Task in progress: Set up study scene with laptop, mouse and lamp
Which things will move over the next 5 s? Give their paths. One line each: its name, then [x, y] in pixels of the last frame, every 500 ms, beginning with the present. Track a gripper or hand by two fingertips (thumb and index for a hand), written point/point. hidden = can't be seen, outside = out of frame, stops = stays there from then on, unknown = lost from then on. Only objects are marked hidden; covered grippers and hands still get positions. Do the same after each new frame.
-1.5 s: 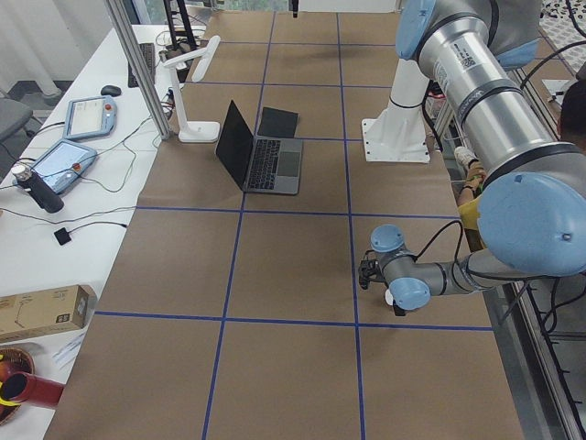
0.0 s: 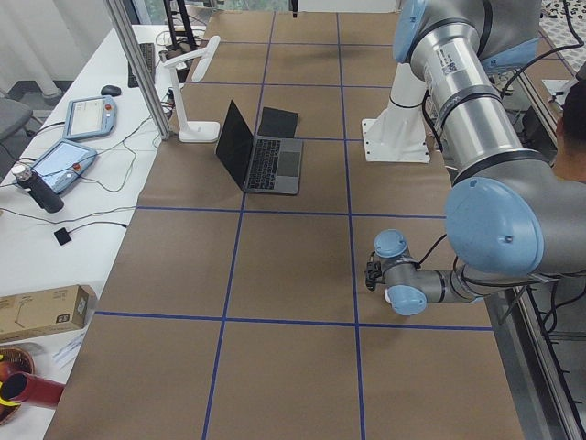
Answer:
white computer mouse: [401, 296] hidden hidden [378, 230] [352, 197] [326, 164] [301, 132] [290, 126] [280, 120] stops
human hand on the right: outside outside outside outside outside outside [488, 162]/[486, 152] [490, 168]/[488, 160] [492, 174]/[490, 168] stops
robot's left gripper: [410, 308]/[410, 291] [417, 296]/[417, 279] [411, 272]/[411, 255] [383, 238]/[383, 222] [354, 207]/[354, 192] [326, 167]/[326, 154] [306, 141]/[306, 129] [289, 124]/[289, 115] [279, 123]/[280, 114] [283, 125]/[284, 113] [283, 124]/[285, 110]

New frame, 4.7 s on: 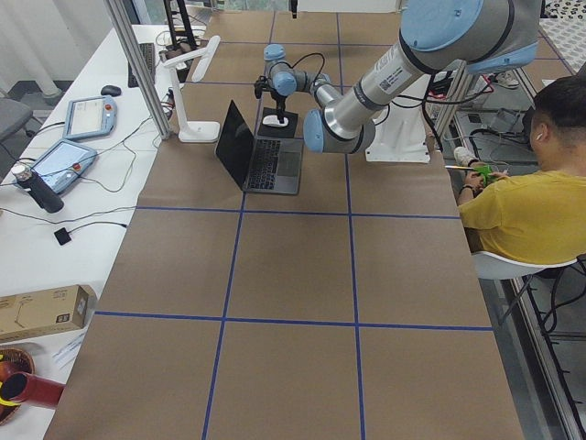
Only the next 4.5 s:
robot's left gripper: [283, 124]/[284, 111] [283, 128]/[284, 112] [284, 148]/[289, 130] [263, 187]/[276, 169] [254, 261]/[271, 237] [276, 324]/[290, 293] stops

